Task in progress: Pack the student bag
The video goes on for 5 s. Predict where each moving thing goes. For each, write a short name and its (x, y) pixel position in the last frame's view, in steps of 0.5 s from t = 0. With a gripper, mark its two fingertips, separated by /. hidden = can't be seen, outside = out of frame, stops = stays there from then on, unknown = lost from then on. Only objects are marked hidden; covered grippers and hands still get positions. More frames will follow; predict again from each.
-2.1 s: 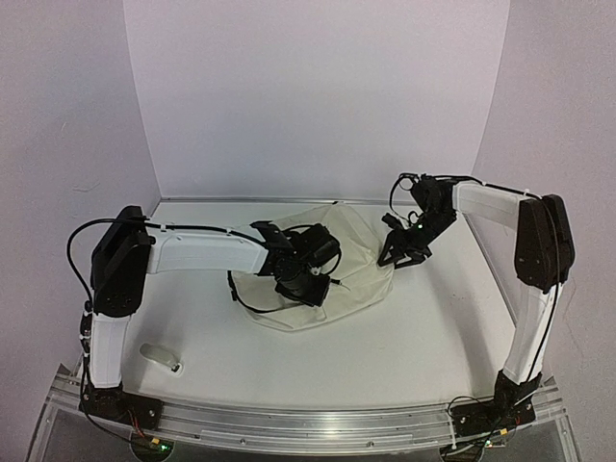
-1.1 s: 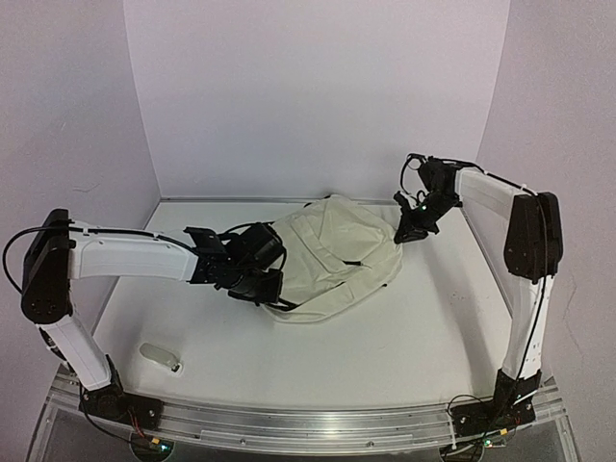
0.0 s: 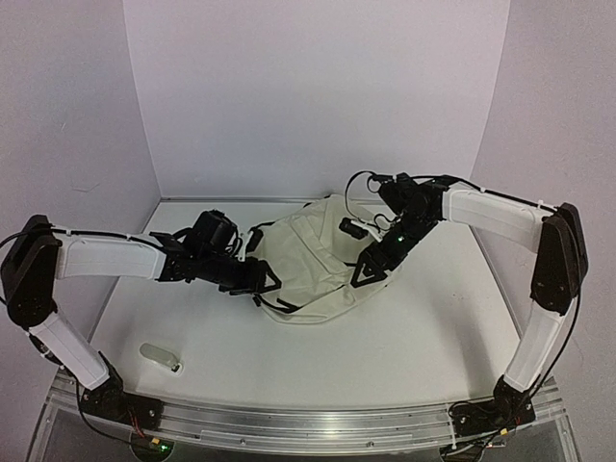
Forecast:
left gripper: (281, 283)/(278, 289) (293, 294)/(290, 299) (293, 296)/(290, 301) (293, 303)/(289, 309) (292, 308)/(289, 313) (292, 312)/(287, 318) (292, 316)/(284, 323) (293, 317)/(285, 324) (297, 313)/(291, 319) (301, 309)/(297, 313) (301, 306)/(297, 309)
right gripper: (351, 283)/(355, 287) (351, 283)/(355, 287) (351, 283)/(355, 287) (350, 283)/(354, 287) (350, 283)/(354, 287) (350, 282)/(354, 286) (349, 280)/(353, 284) (349, 280)/(353, 284) (345, 284)/(349, 288) (336, 295)/(340, 299) (317, 314)/(321, 317)

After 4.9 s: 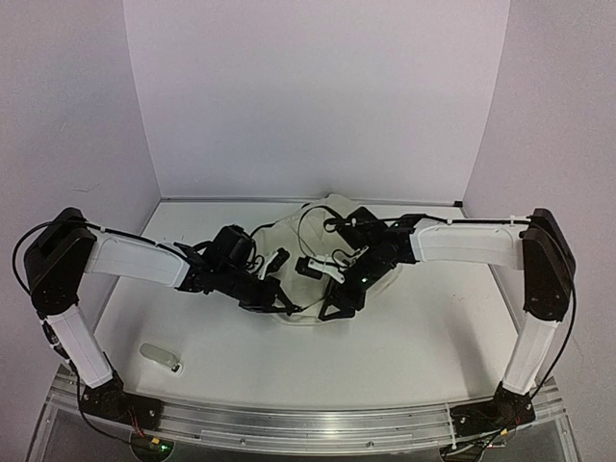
cream backpack with black zipper: (325, 260) (324, 260) (322, 260) (323, 262) (324, 263) (325, 263) (338, 269) (340, 269) (340, 270) (342, 271) (345, 272)
left gripper: (301, 308)/(297, 312) (300, 299)/(297, 303) (284, 295)/(280, 299) (255, 286)/(251, 290) (257, 285)/(253, 290) (256, 285)/(252, 290) (253, 279)/(249, 285) (262, 279)/(258, 285) (263, 279)/(259, 284) (271, 275)/(267, 281) (279, 272)/(275, 277)
right gripper: (319, 317)/(323, 320) (311, 305)/(315, 309) (313, 300)/(317, 304) (328, 298)/(332, 302) (316, 298)/(321, 302) (296, 301)/(301, 306) (338, 306)/(343, 311) (307, 296)/(312, 300) (285, 301)/(290, 305) (292, 303)/(296, 307) (298, 304)/(303, 309)

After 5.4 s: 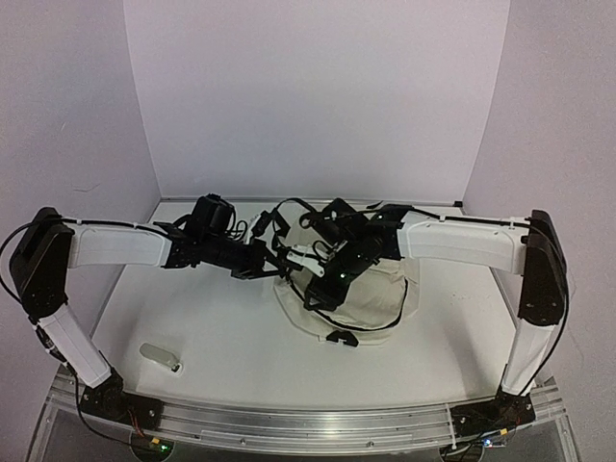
cream backpack with black zipper: (346, 273) (349, 275) (352, 276) (354, 277) (356, 278) (358, 279) (362, 280) (363, 280) (364, 281) (363, 282) (359, 284)
left gripper: (286, 269)/(282, 274) (285, 272)/(282, 277) (285, 275)/(281, 281) (281, 270)/(277, 276) (276, 264)/(272, 270) (275, 261)/(271, 267) (293, 277)/(286, 284) (306, 291)/(299, 299) (316, 304)/(311, 313) (314, 308)/(309, 317) (301, 307)/(298, 313)
right gripper: (304, 305)/(309, 310) (306, 304)/(310, 309) (307, 303)/(312, 308) (311, 307)/(316, 311) (316, 310)/(321, 315) (321, 315)/(326, 320) (328, 325)/(332, 330) (331, 330)/(336, 335) stops

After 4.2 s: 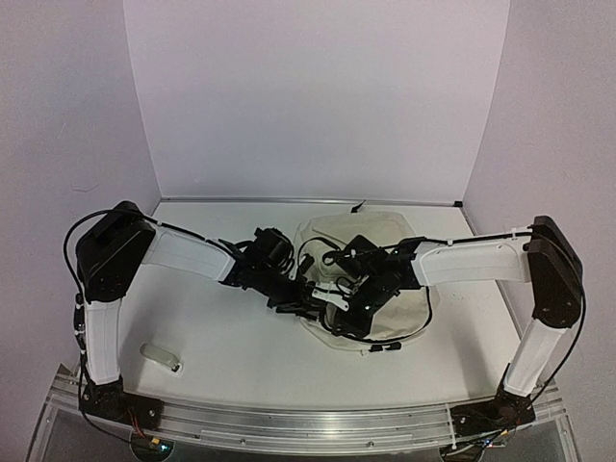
left gripper: (321, 309)/(316, 319) (308, 308)/(304, 315) (297, 305)/(294, 310) (303, 294)/(299, 299) (313, 312)/(309, 317) (313, 324)/(310, 328) (304, 304)/(301, 309) (292, 291)/(286, 299) (283, 282)/(274, 293) (293, 295)/(285, 304) (294, 301)/(287, 308)
right gripper: (332, 331)/(337, 336) (331, 333)/(336, 338) (331, 334)/(335, 339) (333, 328)/(338, 333) (332, 327)/(337, 332) (323, 304)/(327, 308) (319, 316)/(322, 320) (315, 334)/(319, 338) (312, 350)/(317, 353) (310, 345)/(314, 347) (310, 337)/(315, 340)

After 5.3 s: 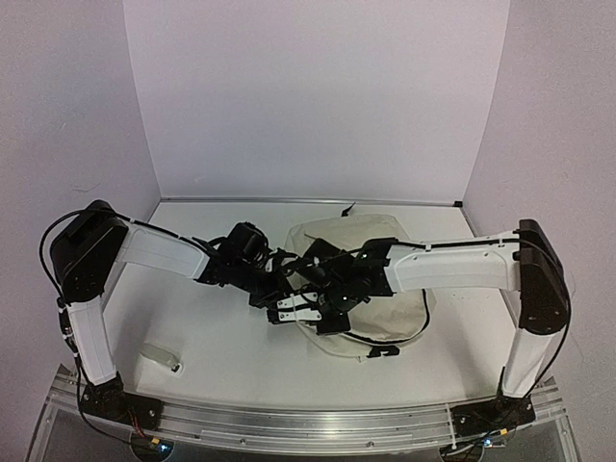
cream backpack with black zipper: (358, 286) (353, 285) (348, 285) (346, 285) (347, 285) (347, 286) (345, 287) stops
left gripper: (295, 299)/(289, 307) (291, 294)/(285, 301) (286, 288)/(281, 295) (285, 286)/(279, 293) (285, 286)/(279, 293) (283, 287)/(278, 294) (278, 289)/(273, 295) (272, 291)/(269, 296) (274, 297)/(272, 303) (294, 305)/(291, 311) (304, 306)/(298, 313)
right gripper: (316, 330)/(321, 334) (313, 337)/(317, 341) (309, 344)/(314, 348) (297, 335)/(302, 339) (289, 320)/(294, 324) (300, 320)/(304, 324) (301, 318)/(305, 321) (303, 316)/(306, 319) (303, 315)/(306, 318) (307, 301)/(310, 304) (322, 287)/(326, 292)

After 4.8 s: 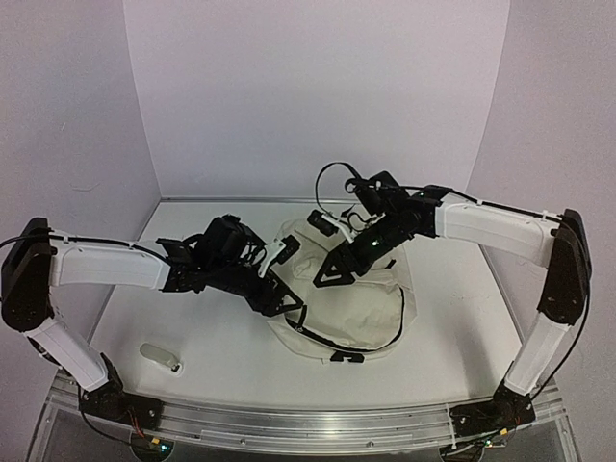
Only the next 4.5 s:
left gripper: (303, 302)/(299, 308) (305, 311)/(297, 319) (306, 296)/(297, 304) (300, 275)/(293, 283) (296, 270)/(290, 278) (296, 271)/(289, 278) (292, 273)/(286, 280) (290, 273)/(283, 281) (282, 278)/(277, 283) (268, 266)/(263, 271)
right gripper: (314, 282)/(318, 287) (332, 292)/(336, 297) (328, 307)/(332, 312) (314, 310)/(318, 315) (302, 302)/(306, 307) (293, 301)/(298, 306) (296, 312)/(301, 317) (304, 316)/(309, 320) (316, 316)/(321, 320) (314, 322)/(319, 326)

